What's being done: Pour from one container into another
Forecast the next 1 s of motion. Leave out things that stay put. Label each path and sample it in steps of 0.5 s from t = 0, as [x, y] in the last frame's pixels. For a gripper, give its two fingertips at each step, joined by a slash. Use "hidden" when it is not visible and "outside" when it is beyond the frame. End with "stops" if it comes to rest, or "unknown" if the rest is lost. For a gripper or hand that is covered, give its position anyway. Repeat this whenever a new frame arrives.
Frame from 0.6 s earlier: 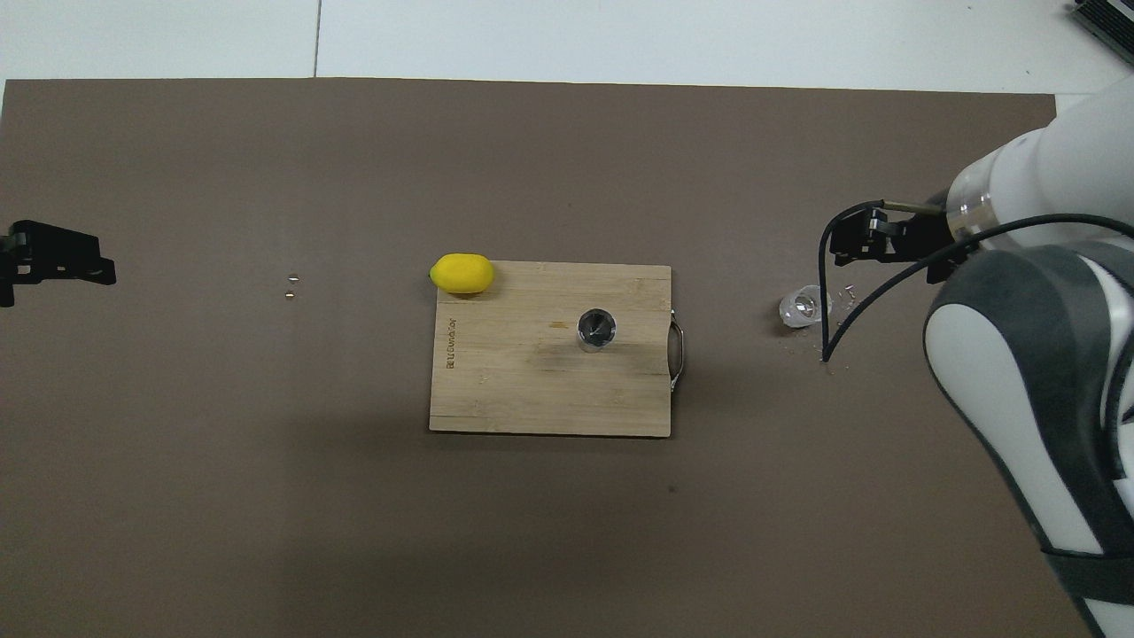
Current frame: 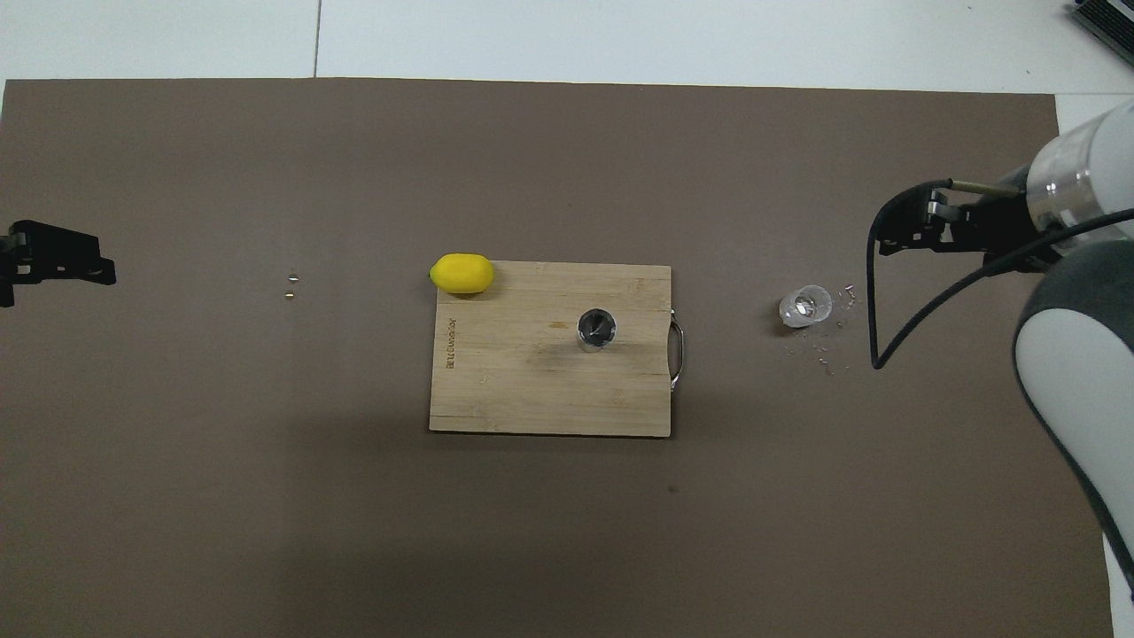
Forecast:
robot's right gripper: [995, 281]/[899, 261] [1001, 286]/[905, 272] [992, 298]/[897, 289]

